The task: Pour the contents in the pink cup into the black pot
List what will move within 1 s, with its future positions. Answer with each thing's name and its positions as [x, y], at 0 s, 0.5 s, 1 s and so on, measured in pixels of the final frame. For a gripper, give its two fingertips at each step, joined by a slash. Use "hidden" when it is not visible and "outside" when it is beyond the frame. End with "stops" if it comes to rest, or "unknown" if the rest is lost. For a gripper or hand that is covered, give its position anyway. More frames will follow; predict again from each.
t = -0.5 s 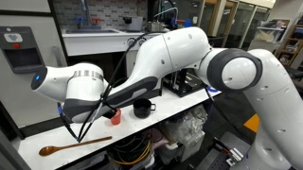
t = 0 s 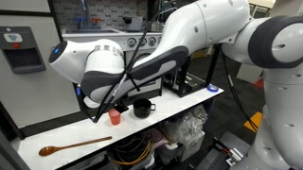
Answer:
gripper: [121, 94]/[126, 108] [148, 88]/[148, 104] [172, 87]/[167, 101]

